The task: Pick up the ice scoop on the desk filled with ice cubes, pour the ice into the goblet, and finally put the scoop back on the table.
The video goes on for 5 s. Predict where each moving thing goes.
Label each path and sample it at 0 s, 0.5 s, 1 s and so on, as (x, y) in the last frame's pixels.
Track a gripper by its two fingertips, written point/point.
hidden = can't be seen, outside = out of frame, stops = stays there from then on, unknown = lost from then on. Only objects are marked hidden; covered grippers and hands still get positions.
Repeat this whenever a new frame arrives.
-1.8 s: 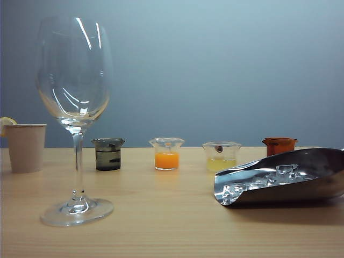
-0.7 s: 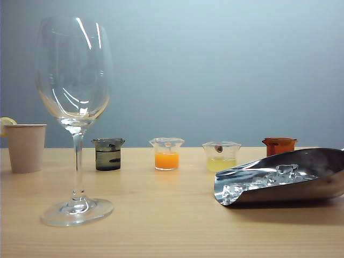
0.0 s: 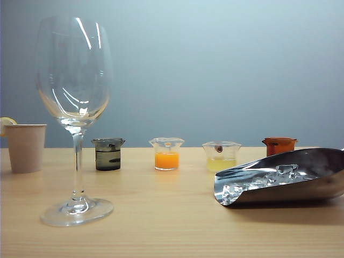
robot's right gripper: outside outside outside outside outside outside outside outside (339, 133)/outside (335, 129)/outside (330, 134)/outside

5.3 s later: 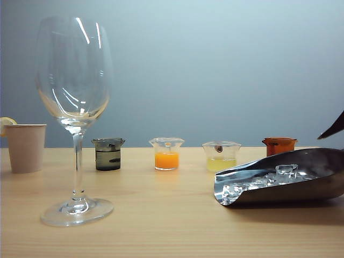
metal ice scoop: (288, 178) (288, 178) (286, 177) (287, 177) (287, 178) (286, 180) (283, 172) (278, 155) (268, 121) (245, 77) (214, 26)
clear ice cubes: (270, 183) (270, 183) (268, 183) (266, 184) (265, 185) (263, 186) (260, 176) (258, 161) hidden hidden hidden
robot's right gripper: (324, 141)/outside (329, 140)/(343, 164) (331, 145)/(342, 161) (334, 149)/(338, 156) (335, 152)/(339, 159) (333, 153)/(337, 159) (331, 150)/(334, 157) (328, 145)/(331, 152) (319, 124)/(321, 131) (297, 84)/(298, 91) (256, 47)/(257, 53)

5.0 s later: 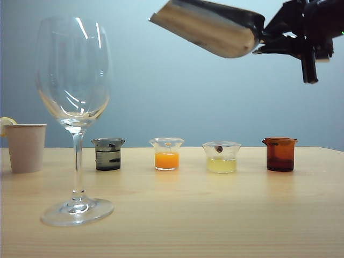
metal ice scoop: (214, 26) (180, 5) (157, 1) (154, 1) (145, 6) (144, 14) (147, 17) (147, 17) (144, 17) (144, 15) (145, 13)
clear ice cubes: hidden hidden hidden hidden hidden hidden hidden hidden hidden (76, 19) (73, 62)
robot's right gripper: (256, 47)/(257, 53) (224, 18)/(225, 24) (201, 19)/(203, 25) (203, 10)/(205, 17) (195, 15)/(197, 21) (197, 17)/(200, 23) (198, 17)/(200, 23) (198, 17)/(200, 23) (193, 13)/(196, 20) (194, 5)/(196, 11) (194, 7)/(197, 13)

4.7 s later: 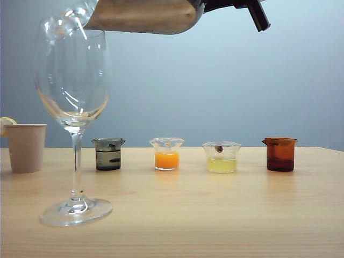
metal ice scoop: (145, 13) (146, 13) (146, 13) (157, 9) (192, 6) (230, 26) (268, 73) (310, 114) (342, 137) (343, 147) (343, 155)
clear ice cubes: (76, 19) (72, 84) (70, 85) stops
robot's right gripper: (194, 7)/(197, 13) (194, 7)/(197, 13) (194, 6)/(197, 13) (196, 3)/(198, 9) outside/(240, 2) (262, 16)/(266, 21) (295, 68)/(300, 73) (342, 97)/outside outside outside outside

